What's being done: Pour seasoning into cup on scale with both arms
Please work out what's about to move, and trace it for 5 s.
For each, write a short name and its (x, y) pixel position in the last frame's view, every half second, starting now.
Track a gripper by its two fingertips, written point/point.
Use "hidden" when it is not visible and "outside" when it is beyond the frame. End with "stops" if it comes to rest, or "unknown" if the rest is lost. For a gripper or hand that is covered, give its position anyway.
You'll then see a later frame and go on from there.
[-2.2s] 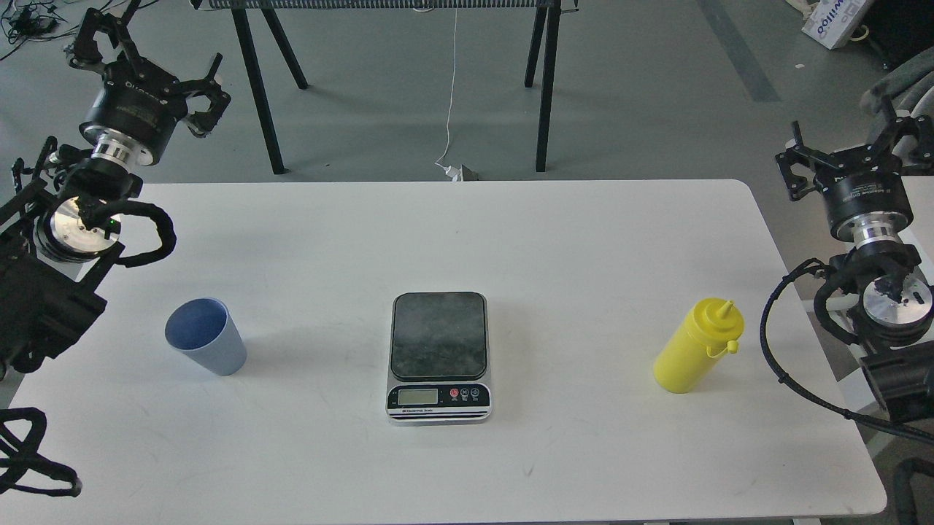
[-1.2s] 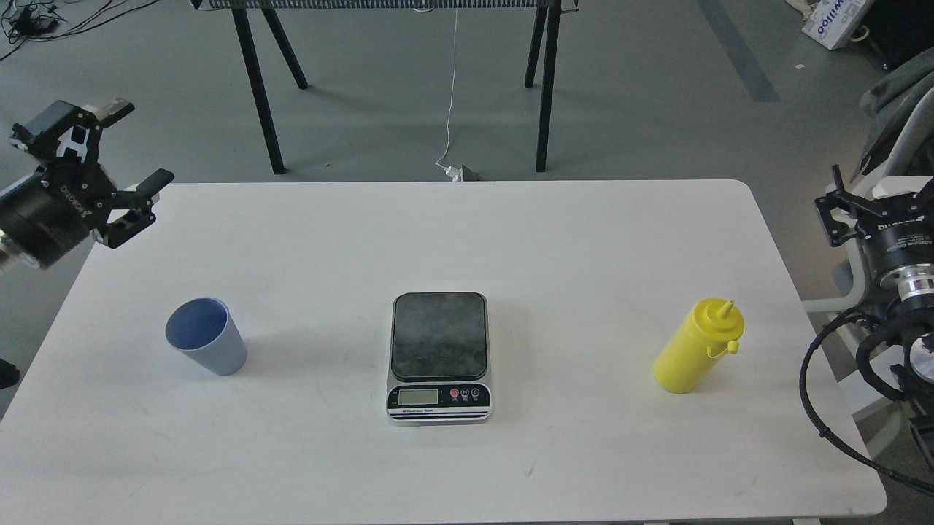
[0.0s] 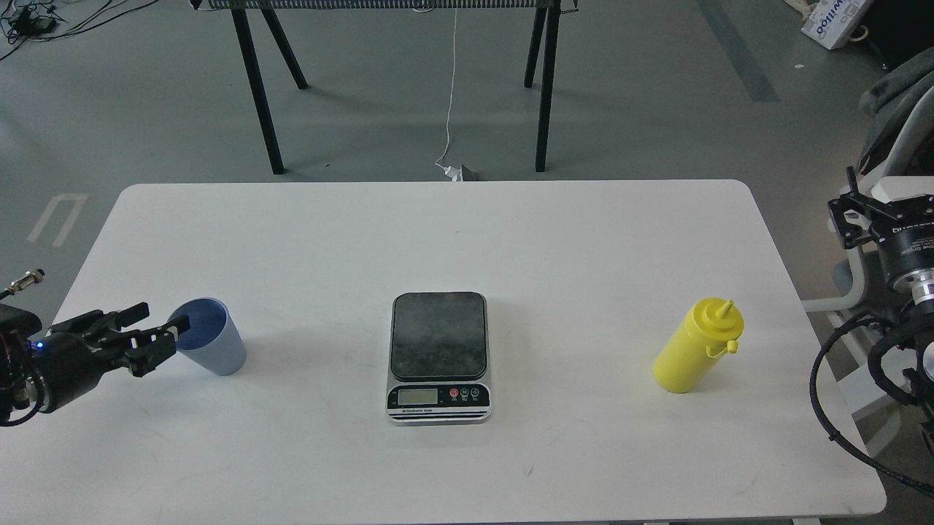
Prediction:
blue plastic cup: (206, 337) (250, 314) (311, 283) (384, 272) (409, 293) (426, 310) stops
robot's left gripper: (191, 324)/(159, 312) (184, 321)/(180, 320) (208, 241)/(205, 240) (381, 245)/(379, 242) (426, 286)/(423, 281) (429, 291)/(417, 277) (429, 178)/(394, 176) outside/(298, 22) (130, 1)/(211, 51) outside/(189, 46) outside/(169, 40)
robot's right gripper: outside/(860, 166) outside/(860, 167) outside/(865, 171) outside/(898, 179) outside/(910, 178) outside/(910, 181) outside/(908, 194) (924, 250)/(836, 271) (799, 375)/(727, 376) (722, 361)/(660, 370) (729, 342)/(666, 350)

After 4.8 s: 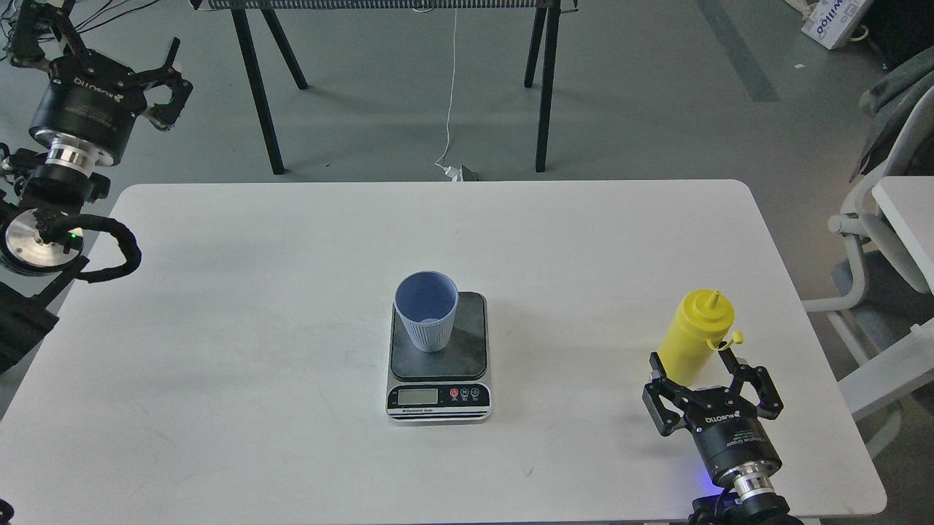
yellow squeeze bottle: (695, 337) (699, 334) (705, 330) (707, 328) (709, 327) (689, 189) (524, 110) (466, 154) (429, 175) (462, 177) (547, 152)
robot's left gripper: outside/(171, 41) outside/(168, 38) outside/(167, 38) outside/(164, 34) outside/(159, 33) outside/(154, 29) outside/(140, 16) outside/(137, 14) outside/(130, 9) outside/(121, 7) outside/(115, 2)
robot's right gripper: (725, 344)/(661, 353) (733, 336)/(670, 344) (743, 307)/(681, 313) (742, 301)/(681, 307) (722, 296)/(690, 300) (702, 160)/(669, 173) (495, 79)/(491, 108) (426, 165)/(444, 173) (392, 188)/(413, 187) (395, 209)/(416, 203) (398, 190)/(419, 187)

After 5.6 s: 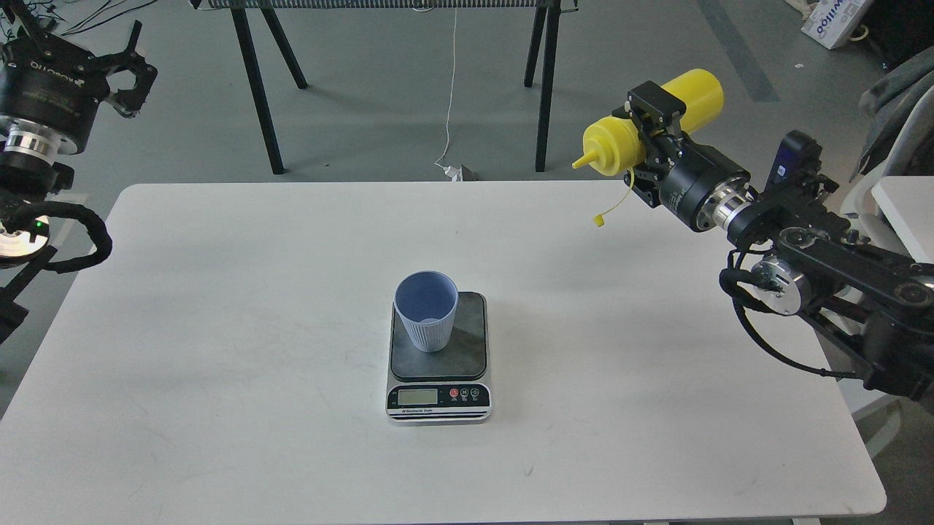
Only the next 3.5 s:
yellow squeeze bottle: (652, 122) (676, 221) (688, 315) (675, 363) (679, 356) (680, 361) (680, 367) (680, 369)
robot's right gripper: (607, 92)/(608, 116) (667, 172)/(645, 195) (693, 297)/(664, 308) (678, 330)/(644, 341) (703, 323)/(642, 341) (729, 360)/(667, 383) (875, 385)/(806, 415) outside/(889, 178)

